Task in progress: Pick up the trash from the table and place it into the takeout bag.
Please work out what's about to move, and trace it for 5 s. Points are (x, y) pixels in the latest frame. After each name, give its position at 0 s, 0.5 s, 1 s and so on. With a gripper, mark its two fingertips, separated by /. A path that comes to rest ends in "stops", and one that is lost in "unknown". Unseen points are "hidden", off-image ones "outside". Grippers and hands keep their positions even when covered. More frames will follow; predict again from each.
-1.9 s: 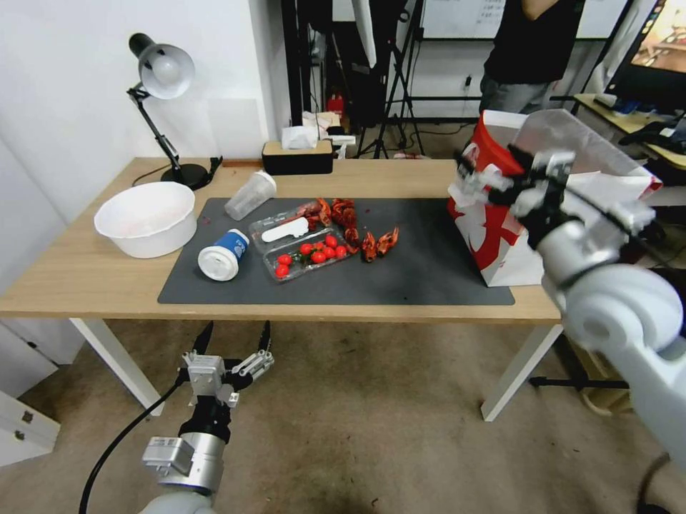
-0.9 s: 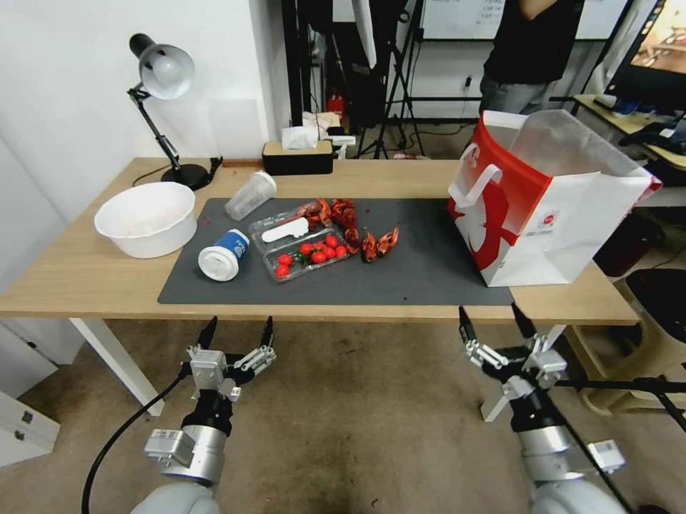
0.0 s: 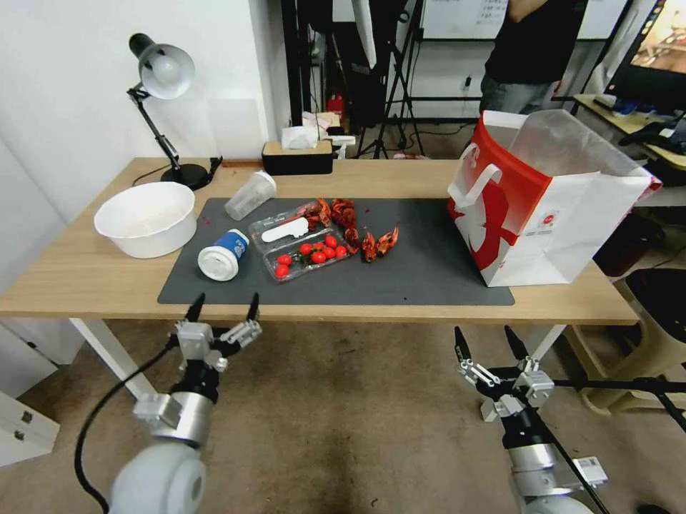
blue paper cup with white lid: (223, 255) (223, 255) (223, 255) (223, 254) (224, 252) (224, 252) (237, 220) (267, 182) (350, 147) (434, 112) (509, 116)
robot's left gripper: (205, 294)/(256, 294) (181, 247)/(229, 248) (188, 229)/(230, 231) (189, 253)/(231, 252) (198, 258)/(237, 256) (205, 259)/(236, 257) (221, 230)/(244, 230) (237, 191)/(260, 195) (313, 137)/(336, 145) (418, 112)/(443, 125) (489, 106)/(509, 134)
robot's right gripper: (508, 326)/(459, 327) (499, 324)/(451, 326) (494, 325)/(447, 328) (487, 329)/(440, 333) (487, 329)/(440, 333) (484, 328)/(436, 332) (482, 329)/(434, 333) (480, 329)/(432, 333) (486, 328)/(437, 332) (493, 328)/(442, 331) (500, 330)/(449, 333)

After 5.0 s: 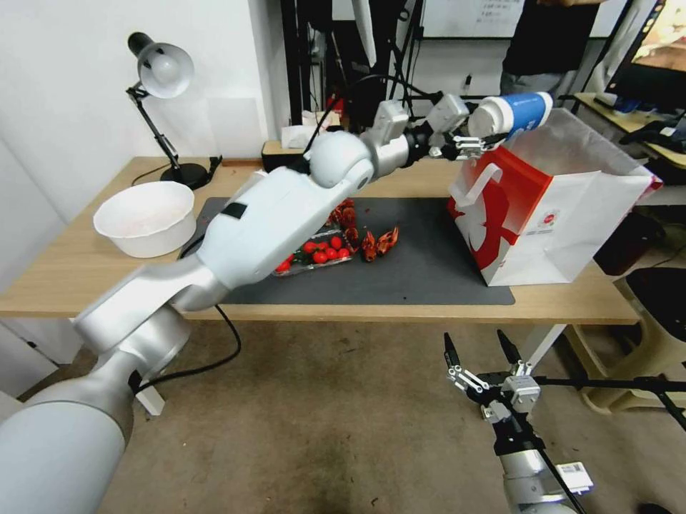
blue paper cup with white lid: (509, 116) (525, 119) hidden hidden hidden hidden hidden hidden hidden hidden hidden
robot's left gripper: (489, 106)/(509, 134) (507, 104)/(517, 138) (505, 89)/(519, 143) (485, 79)/(508, 131) (385, 108)/(421, 141) (295, 161)/(336, 180) (239, 218)/(284, 231) (185, 271)/(234, 279) (179, 303)/(228, 306) (180, 303)/(229, 306) (189, 253)/(236, 257)

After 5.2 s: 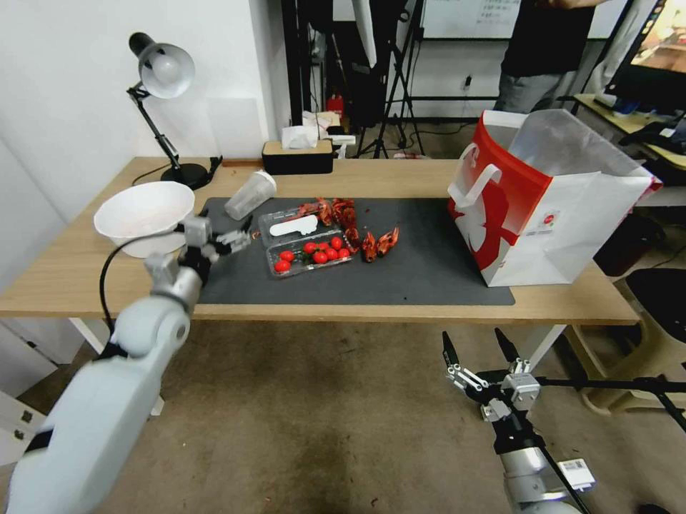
clear plastic cup: (251, 195) (251, 195) (251, 195) (251, 195) (251, 195) (250, 192) (290, 159) (366, 111) (442, 62) (509, 96) (521, 112)
robot's left gripper: (194, 239)/(240, 244) (215, 186)/(257, 192) (240, 175)/(276, 184) (230, 179)/(266, 189) (226, 197)/(260, 204) (227, 206)/(252, 209) (232, 194)/(251, 196) (306, 126)/(325, 131) (423, 86)/(444, 99) (472, 95)/(485, 121) (483, 101)/(494, 128)

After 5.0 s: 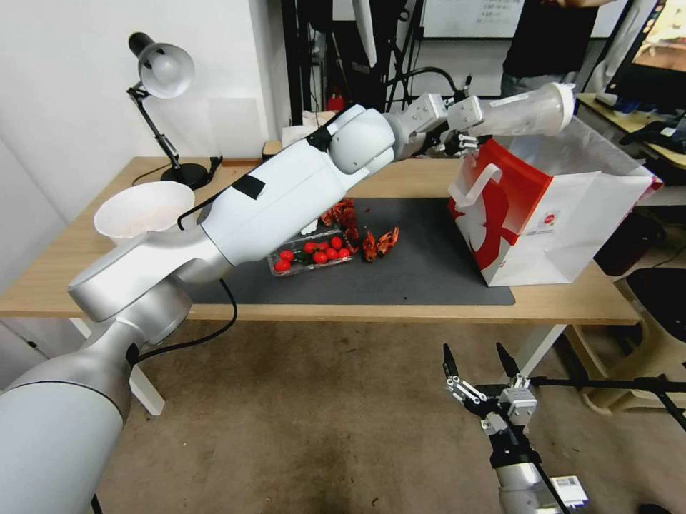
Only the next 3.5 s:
robot's left gripper: (483, 101)/(494, 128) (478, 105)/(489, 136) (462, 87)/(483, 138) (384, 97)/(416, 136) (264, 143)/(310, 159) (223, 207)/(271, 216) (182, 281)/(232, 284) (180, 305)/(229, 307)
robot's right gripper: (499, 342)/(447, 343) (497, 345)/(446, 346) (495, 346)/(445, 347) (495, 345)/(444, 346) (487, 338)/(437, 341) (488, 330)/(436, 333) (489, 329)/(438, 334) (491, 323)/(441, 325)

